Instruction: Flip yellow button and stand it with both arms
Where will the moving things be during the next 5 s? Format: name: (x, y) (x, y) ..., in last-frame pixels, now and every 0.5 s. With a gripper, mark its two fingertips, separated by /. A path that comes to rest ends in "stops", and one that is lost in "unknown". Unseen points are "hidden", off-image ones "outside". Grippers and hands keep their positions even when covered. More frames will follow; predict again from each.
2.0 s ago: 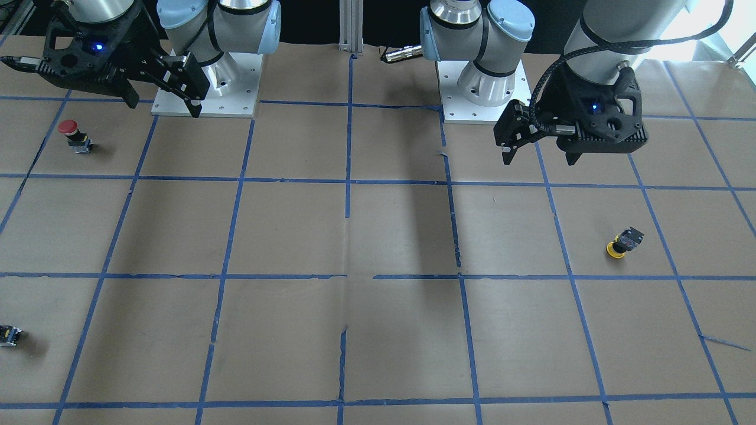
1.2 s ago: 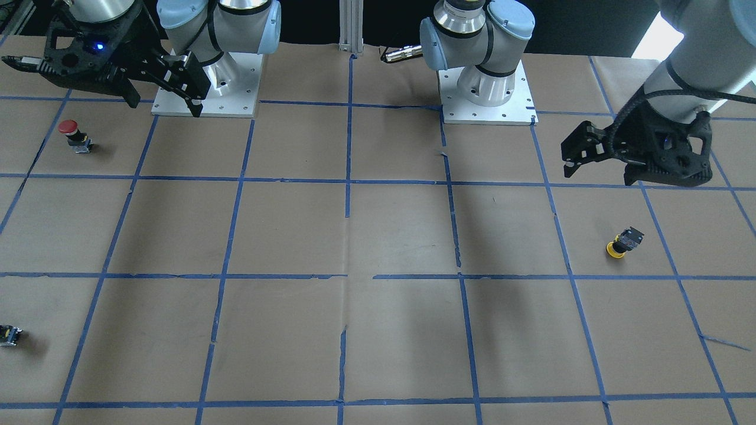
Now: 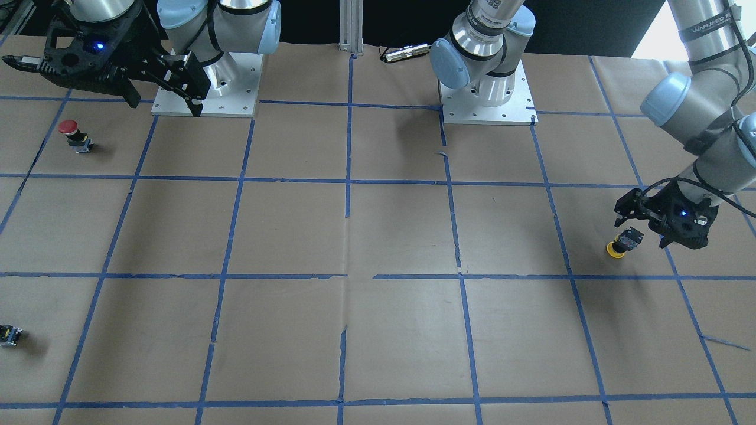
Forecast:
yellow push button: (624, 243) (624, 243) (625, 242) (618, 239) (537, 203) (457, 166) (373, 121) (347, 95) (332, 75) (325, 65) (325, 64)
robot's left gripper: (657, 243)/(616, 224) (645, 250)/(609, 229) (636, 248)/(613, 234) (631, 243)/(614, 233) (565, 220)/(549, 208) (466, 183)/(452, 167) (384, 126)/(374, 105) (340, 76)/(333, 50) stops
robot's right gripper: (196, 112)/(139, 104) (198, 112)/(141, 103) (199, 112)/(141, 104) (200, 112)/(143, 103) (200, 112)/(142, 104) (202, 111)/(145, 104) (237, 113)/(190, 106) (253, 115)/(231, 100) (259, 98)/(253, 76) (304, 83)/(293, 60) (310, 76)/(300, 54)

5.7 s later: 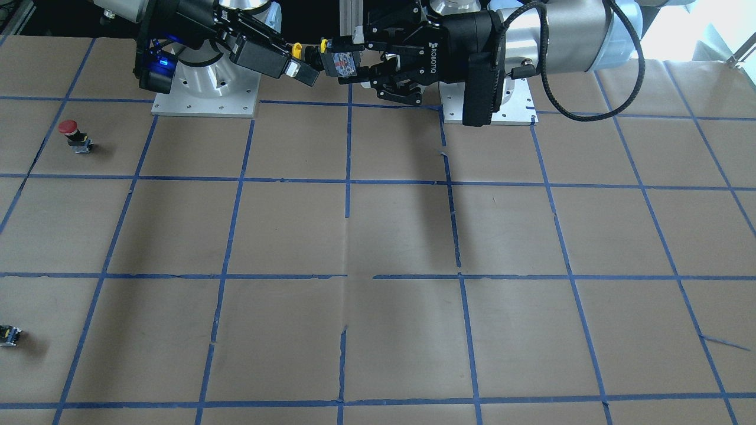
yellow push button: (325, 63) (288, 82) (251, 102) (213, 121) (163, 144) (118, 165) (83, 183) (48, 200) (32, 213) (42, 220) (47, 224)
robot's left gripper: (336, 74)/(331, 47) (345, 85)/(334, 34) (362, 94)/(347, 40) (433, 153)/(402, 122) (512, 174)/(464, 157) (569, 169)/(510, 158) (576, 145)/(514, 144) (575, 136)/(515, 138) (575, 122)/(515, 123) (582, 119)/(523, 121) (576, 112)/(518, 114)
robot's right gripper: (316, 76)/(311, 63) (315, 74)/(311, 64) (280, 96)/(278, 85) (198, 136)/(191, 128) (161, 158)/(143, 160) (120, 172)/(98, 182) (74, 184)/(54, 198) (49, 204)/(32, 218) (40, 212)/(24, 225) (48, 216)/(33, 229) (56, 220)/(42, 233)

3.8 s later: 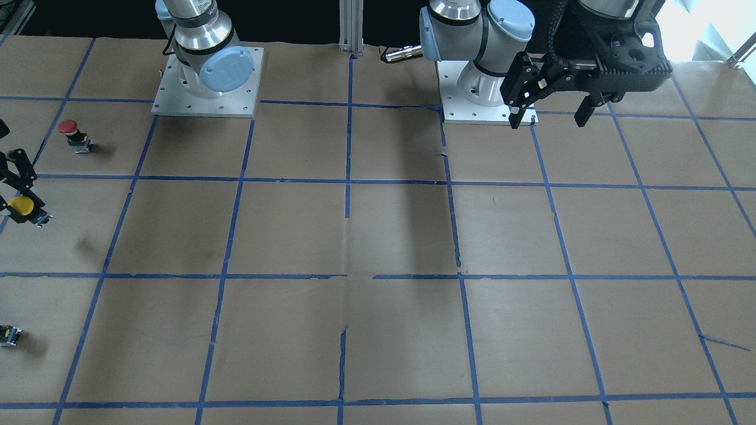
yellow push button: (28, 210) (38, 217) (47, 224) stops
robot's right gripper: (40, 208)/(24, 221) (45, 216)/(29, 229) (53, 218)/(39, 232) (58, 215)/(36, 236) (45, 199)/(6, 230) (34, 174)/outside (93, 147)/(34, 164) (137, 116)/(81, 119) (155, 91)/(100, 85) (204, 101)/(148, 95) (216, 102)/(160, 98)

